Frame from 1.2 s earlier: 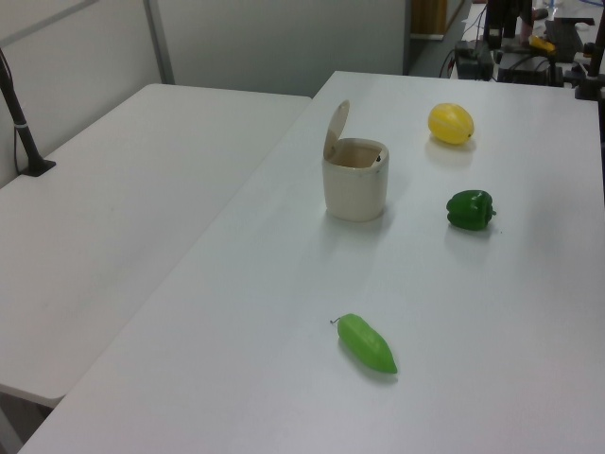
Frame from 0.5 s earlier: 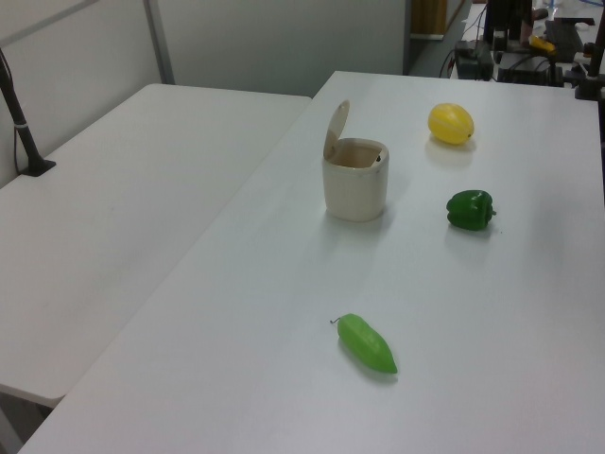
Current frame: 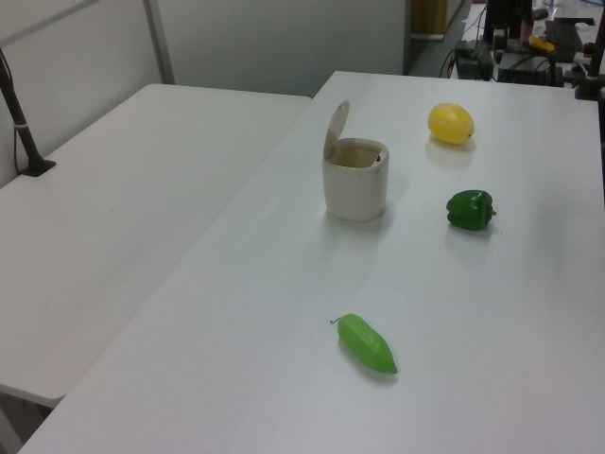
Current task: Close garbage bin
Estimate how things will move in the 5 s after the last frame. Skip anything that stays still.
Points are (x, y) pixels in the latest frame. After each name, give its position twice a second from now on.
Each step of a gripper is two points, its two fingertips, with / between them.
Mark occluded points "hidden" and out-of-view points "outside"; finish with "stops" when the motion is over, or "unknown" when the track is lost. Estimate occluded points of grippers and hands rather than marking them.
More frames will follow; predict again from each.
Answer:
gripper: (516, 37)/(501, 48) (521, 37)/(507, 48) (521, 37)/(507, 48) (517, 34)/(502, 45) (504, 39)/(494, 47) (472, 52)/(471, 52) (413, 48)/(413, 48) (369, 56)/(369, 56) (335, 78)/(335, 78) (326, 97)/(326, 97) (336, 112)/(335, 112)

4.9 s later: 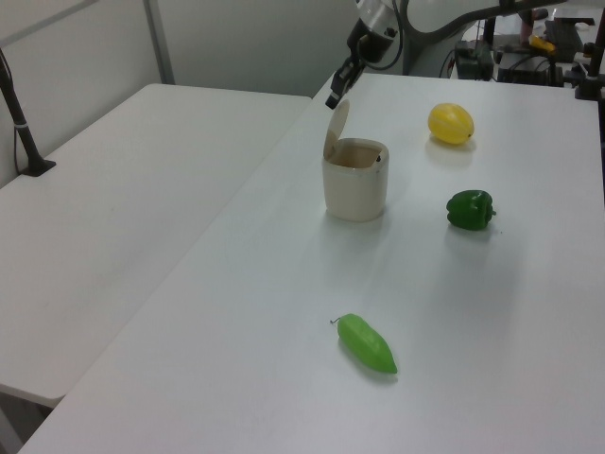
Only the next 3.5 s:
cream garbage bin lid: (337, 129) (347, 139) (352, 146) (354, 152) stops
gripper: (330, 106)/(330, 106) (355, 126)/(355, 126) (362, 139)/(362, 139) (365, 154)/(365, 154) (365, 154)/(365, 154) (405, 119)/(405, 120) (472, 65)/(462, 79) (502, 57)/(489, 75)

